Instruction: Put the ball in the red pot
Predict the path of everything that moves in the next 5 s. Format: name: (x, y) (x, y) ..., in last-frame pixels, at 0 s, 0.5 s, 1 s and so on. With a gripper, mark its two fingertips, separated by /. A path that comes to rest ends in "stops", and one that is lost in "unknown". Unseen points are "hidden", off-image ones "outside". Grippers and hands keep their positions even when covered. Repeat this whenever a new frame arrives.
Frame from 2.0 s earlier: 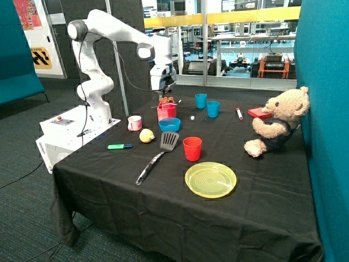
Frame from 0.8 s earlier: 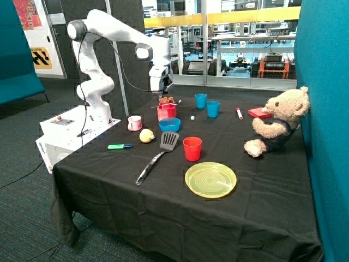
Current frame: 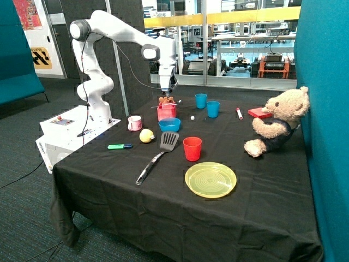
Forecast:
gripper: (169, 96)/(171, 93) (171, 96)/(171, 93) (170, 95)/(171, 92) (169, 93)/(170, 90) (169, 96)/(169, 93) (168, 100)/(167, 97) (166, 102)/(166, 100) (166, 103)/(166, 101) stops

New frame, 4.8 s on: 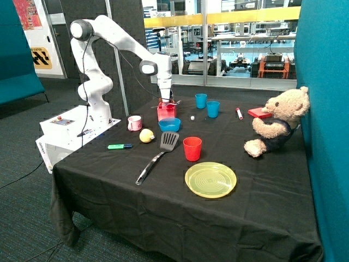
metal spoon: (167, 104) (167, 104) (167, 104) (167, 104) (167, 104) (167, 104) (167, 104) (168, 102) (168, 100) (170, 95) (173, 93)
gripper: (167, 105)/(166, 104) (167, 106)/(167, 104) (167, 106)/(167, 105) (167, 107)/(167, 105) (167, 107)/(167, 106) (167, 107)/(167, 106) (167, 107)/(167, 106) (167, 105)/(167, 104) (167, 102)/(167, 101) (170, 97)/(170, 96) (172, 94)/(172, 93)

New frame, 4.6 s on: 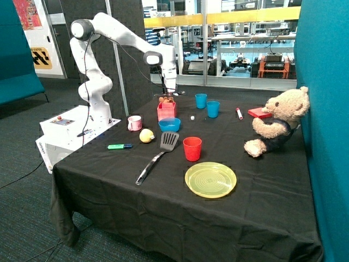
metal spoon: (171, 94) (173, 93) (176, 91) (178, 91) (180, 93) (181, 96) (179, 99) (178, 102) stops
gripper: (170, 96)/(170, 95) (173, 93)/(172, 93) (174, 92)/(174, 92) (178, 93)/(177, 92) (179, 94)/(179, 94) (179, 97)/(179, 97) (178, 101)/(178, 100) (177, 103)/(176, 102) stops

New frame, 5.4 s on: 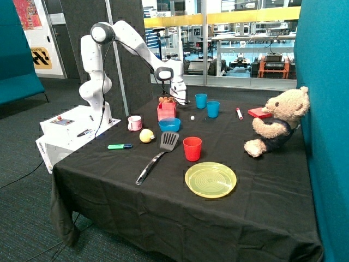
gripper: (178, 105)/(178, 105) (179, 107)/(179, 107) (179, 108)/(179, 108) (179, 109)/(179, 108) (179, 109)/(179, 108) (179, 110)/(177, 108) (181, 110)/(177, 106) (182, 107)/(177, 103) (184, 100)/(179, 96) (182, 96)/(178, 93) (178, 97)/(176, 94)

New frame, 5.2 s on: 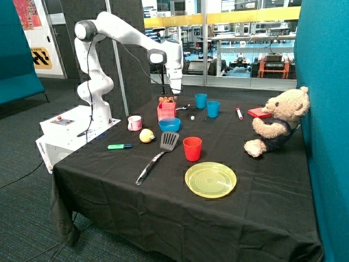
gripper: (176, 99)/(174, 95) (171, 102)/(170, 98) (164, 108)/(165, 103) (155, 114)/(158, 109) (150, 116)/(154, 111) (146, 119)/(151, 113) (142, 124)/(148, 117) (142, 127)/(147, 121) (141, 130)/(146, 123) (141, 132)/(146, 126) (143, 134)/(147, 127)

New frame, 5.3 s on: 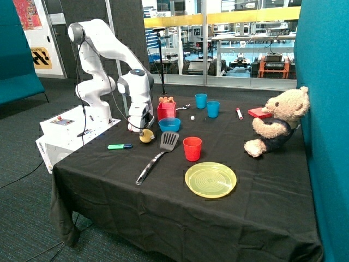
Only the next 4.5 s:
yellow ball: (146, 136) (146, 136) (146, 136) (146, 136) (147, 135) (148, 134) (150, 133) (151, 128) (153, 121) (156, 116)
gripper: (142, 135)/(147, 128) (143, 136)/(148, 129) (145, 138)/(149, 131) (145, 139)/(150, 132) (147, 139)/(151, 133) (149, 138)/(151, 135) (151, 136)/(152, 134) (152, 131)/(153, 130) (155, 125)/(156, 123) (158, 119)/(159, 117)

